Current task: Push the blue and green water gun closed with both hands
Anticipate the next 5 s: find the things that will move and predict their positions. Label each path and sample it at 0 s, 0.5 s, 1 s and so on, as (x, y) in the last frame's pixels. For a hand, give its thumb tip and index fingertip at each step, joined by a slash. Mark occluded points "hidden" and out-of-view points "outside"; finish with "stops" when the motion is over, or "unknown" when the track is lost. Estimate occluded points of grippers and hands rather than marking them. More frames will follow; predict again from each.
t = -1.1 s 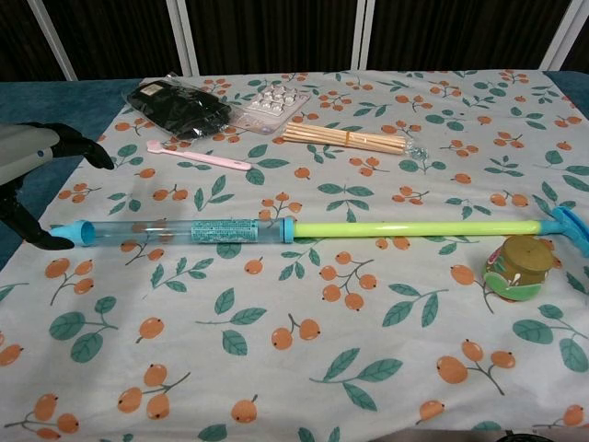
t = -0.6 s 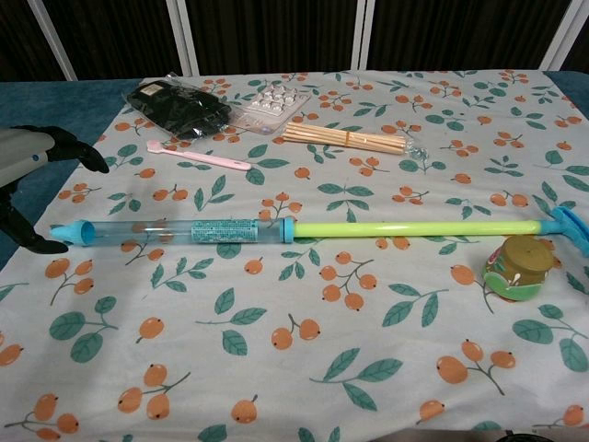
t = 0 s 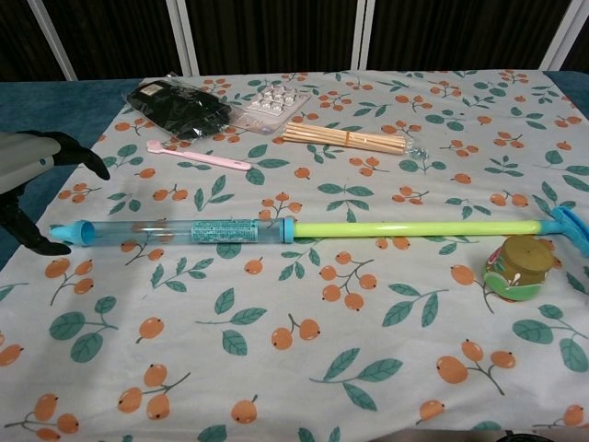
blue and green water gun: (318, 230) (318, 230) (318, 230) (316, 228) (310, 211) (278, 198) (263, 193) (262, 190) (259, 187) (255, 186) (253, 185)
left robot hand: (69, 250)/(108, 178) (82, 252)/(112, 199) (95, 247)/(114, 217) (95, 231)/(110, 210) (81, 201)/(97, 180) (50, 185)/(66, 165) (36, 179)/(52, 159) (35, 175)/(51, 155) (32, 171)/(48, 151) (28, 168)/(44, 148) (26, 167)/(42, 147)
right robot hand: outside outside outside outside (587, 249)/(559, 146) (482, 238)/(452, 157) (438, 222)/(419, 166) (452, 211)/(442, 173) (467, 213)/(460, 183) (475, 216)/(471, 191) (479, 215)/(477, 197)

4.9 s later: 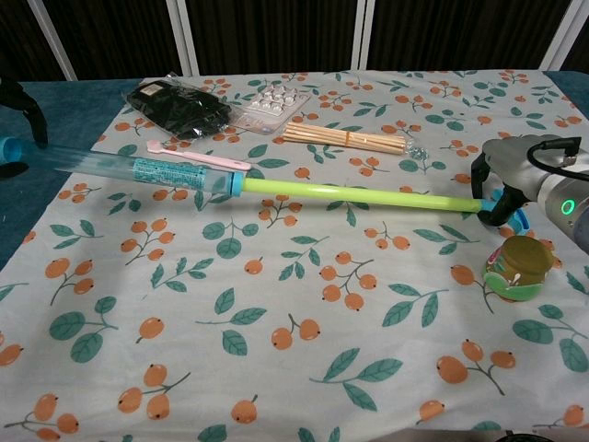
blue and green water gun: (253, 185) (251, 184) (247, 173) (245, 173) (243, 175) (244, 178) (248, 183) (251, 189) (258, 196) (269, 216) (269, 219)
left robot hand: (26, 167)/(42, 146) (25, 168)/(41, 147) (22, 165)/(38, 145) (34, 165)/(49, 144) (52, 169)/(67, 148) (75, 176)/(90, 156) (96, 187)/(110, 166) (113, 194)/(126, 172) (117, 200)/(133, 168) (90, 212)/(119, 131) (26, 199)/(48, 88)
right robot hand: (480, 215)/(478, 197) (476, 215)/(475, 198) (468, 206)/(467, 188) (454, 205)/(452, 187) (437, 205)/(434, 187) (415, 203)/(412, 185) (396, 203)/(392, 184) (385, 207)/(382, 188) (390, 212)/(382, 181) (435, 224)/(404, 140) (519, 220)/(482, 116)

